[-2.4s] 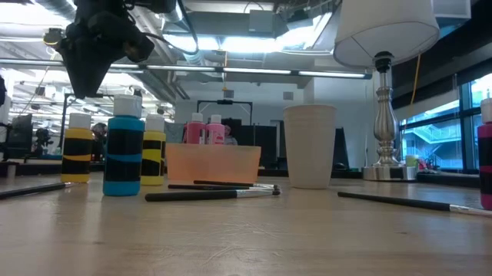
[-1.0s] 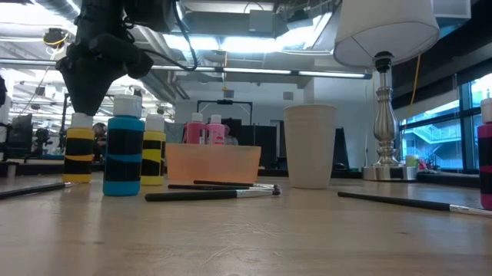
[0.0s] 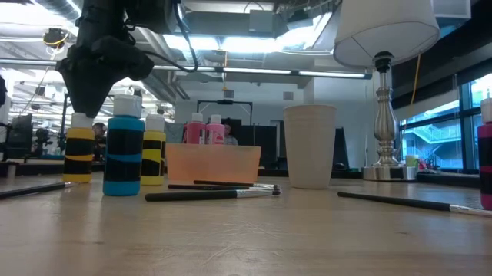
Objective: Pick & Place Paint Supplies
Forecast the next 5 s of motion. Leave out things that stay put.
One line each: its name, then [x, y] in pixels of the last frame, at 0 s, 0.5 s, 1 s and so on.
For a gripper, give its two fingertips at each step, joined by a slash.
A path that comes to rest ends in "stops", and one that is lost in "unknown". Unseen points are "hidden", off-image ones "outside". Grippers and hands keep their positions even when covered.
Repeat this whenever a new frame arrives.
golden yellow paint bottle with black tape: [78, 149] [78, 149] [78, 149] [78, 149] [78, 149] [78, 149] [77, 149] [77, 149] [77, 149] [89, 143] [95, 103]
robot's left gripper: [81, 119]/[90, 118] [80, 119]/[89, 118] [79, 127]/[87, 127] [72, 132]/[80, 133] [70, 132]/[79, 132] [72, 132]/[79, 132] [72, 130]/[77, 130] [70, 130]/[74, 130] [73, 131]/[76, 131] [82, 124]/[85, 123] [67, 89]/[68, 87]

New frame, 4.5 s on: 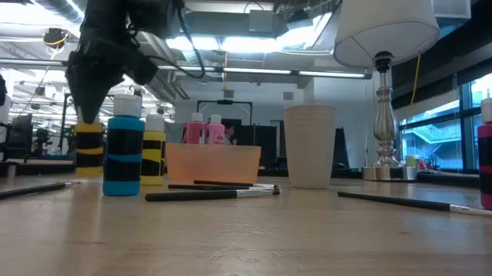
golden yellow paint bottle with black tape: [89, 143] [95, 103] [108, 67] [144, 55] [158, 71] [171, 81] [174, 77] [178, 73] [180, 78] [187, 100] [190, 120]
robot's left gripper: [82, 124]/[85, 123] [67, 89]/[68, 87] [103, 51]/[106, 45] [136, 44]/[141, 38] [153, 65]/[157, 61] [165, 70]/[169, 65] [169, 64]/[173, 59] [169, 64]/[174, 59] [172, 70]/[176, 66] [179, 88]/[183, 84] [180, 113]/[183, 112]

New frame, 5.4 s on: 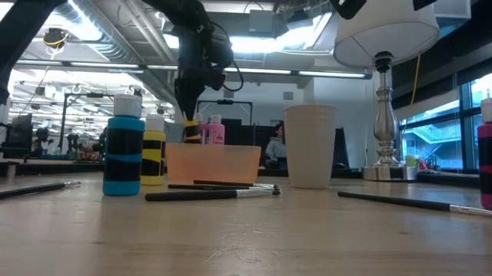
golden yellow paint bottle with black tape: [191, 134] [191, 138] [190, 142] [189, 148] [187, 153] [185, 153] [186, 154] [189, 155] stops
robot's left gripper: [187, 122]/[189, 121] [182, 129]/[182, 128] [186, 130]/[185, 129] [185, 135]/[184, 134] [186, 140]/[185, 139] [180, 140]/[178, 139] [181, 140]/[179, 138] [179, 139]/[177, 140] [185, 118]/[183, 119] [182, 86]/[184, 86] outside

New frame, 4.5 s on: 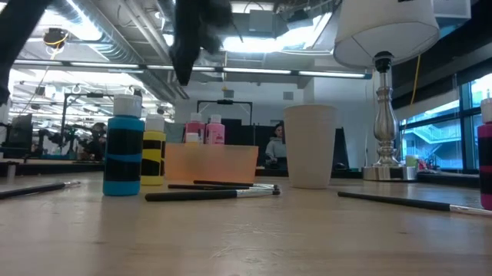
robot's left gripper: [182, 86]/[184, 86] outside outside outside outside outside outside outside outside outside outside
robot's right gripper: outside outside outside outside outside outside outside outside/[482, 5] outside outside outside

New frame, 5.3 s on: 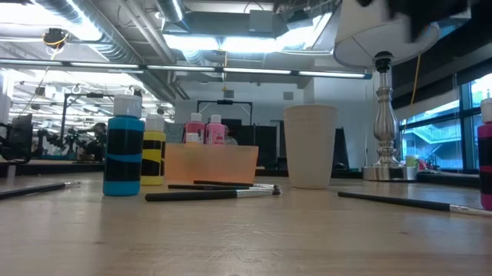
robot's right gripper: [380, 23]/[402, 43] [314, 56]/[336, 65] [307, 91]/[327, 97] [309, 95]/[328, 99] [304, 104]/[323, 108] [311, 106]/[331, 109] [307, 107]/[326, 110] [308, 114]/[327, 116] [310, 114]/[327, 115] [309, 119]/[326, 120] [310, 119]/[325, 120]

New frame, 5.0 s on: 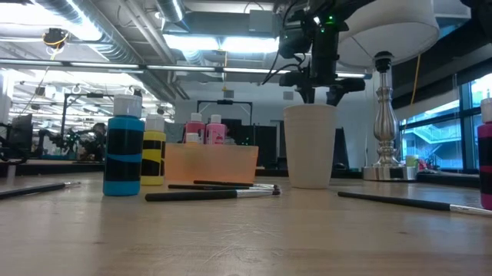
golden yellow paint bottle with black tape: [191, 156] [191, 156] [191, 156] [191, 156] [191, 156] [191, 156] [191, 156] [191, 156] [191, 156] [200, 156] [217, 157]
gray paint bottle: hidden hidden hidden hidden [294, 99] [267, 78] [246, 100] [246, 115] [249, 125] [257, 133] [269, 136]
orange plastic bin: [211, 163] [211, 163] [211, 163] [211, 163] [211, 163] [211, 163] [211, 163] [211, 163] [211, 163] [220, 163] [241, 164]
coral pink paint bottle: [194, 146] [194, 146] [194, 146] [194, 146] [194, 146] [194, 146] [194, 146] [194, 146] [194, 146] [203, 146] [218, 146]
light pink paint bottle: [215, 146] [215, 146] [215, 146] [215, 146] [215, 146] [215, 146] [215, 146] [215, 146] [214, 146] [222, 146] [237, 147]
robot's left gripper: outside outside outside outside outside outside outside [85, 5]/outside [94, 8]/[89, 3] stops
robot's right gripper: [310, 119]/[325, 120] [316, 120]/[326, 120] [318, 119]/[328, 120] [316, 116]/[325, 116] [291, 67]/[300, 70] [270, 48]/[278, 53] [254, 75]/[262, 80] [253, 93]/[261, 97] [253, 103]/[261, 106] [261, 107]/[268, 110] [269, 110]/[276, 112]

